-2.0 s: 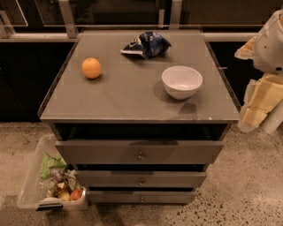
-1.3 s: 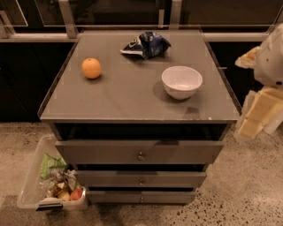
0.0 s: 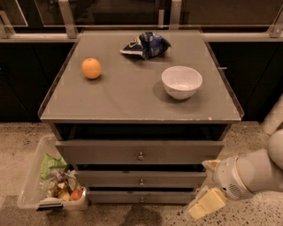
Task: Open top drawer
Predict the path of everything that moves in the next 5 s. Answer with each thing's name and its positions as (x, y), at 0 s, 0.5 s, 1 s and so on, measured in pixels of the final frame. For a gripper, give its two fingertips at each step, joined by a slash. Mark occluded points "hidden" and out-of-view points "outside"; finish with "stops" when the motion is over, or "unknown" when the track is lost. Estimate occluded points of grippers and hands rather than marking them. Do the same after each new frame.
robot gripper with yellow fingers: (187, 217)/(203, 163) (177, 193)/(195, 146) (174, 170)/(191, 129) (176, 174)/(197, 132) (176, 176)/(201, 135) (175, 173)/(201, 133) (171, 162)/(196, 126) (173, 168)/(199, 130) (176, 171)/(200, 132) (177, 172)/(201, 133) (178, 170)/(202, 132)

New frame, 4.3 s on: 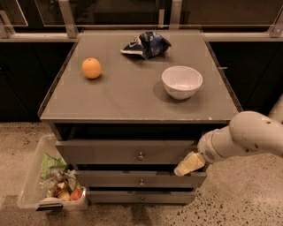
robot gripper with yellow fingers: (177, 173)/(201, 133) (178, 171)/(202, 132) (178, 168)/(202, 131) (179, 167)/(203, 130) (179, 169)/(203, 131) (179, 170)/(203, 132) (179, 173)/(203, 134) (179, 175)/(202, 135) (177, 176)/(199, 136) (175, 176)/(196, 136) (173, 180)/(193, 139)

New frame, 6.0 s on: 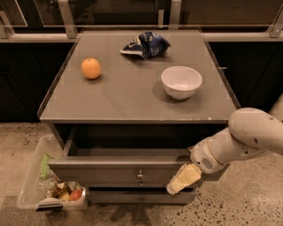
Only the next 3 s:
gray wooden drawer with metal knob: (139, 155) (139, 155) (139, 155) (139, 158) (139, 162) (139, 166) (139, 169)
robot gripper with yellow fingers: (170, 191)/(188, 148) (170, 188)/(188, 147) (169, 182)/(187, 143) (171, 195)/(188, 153) (173, 207)/(190, 162) (174, 216)/(191, 169) (179, 224)/(196, 173)

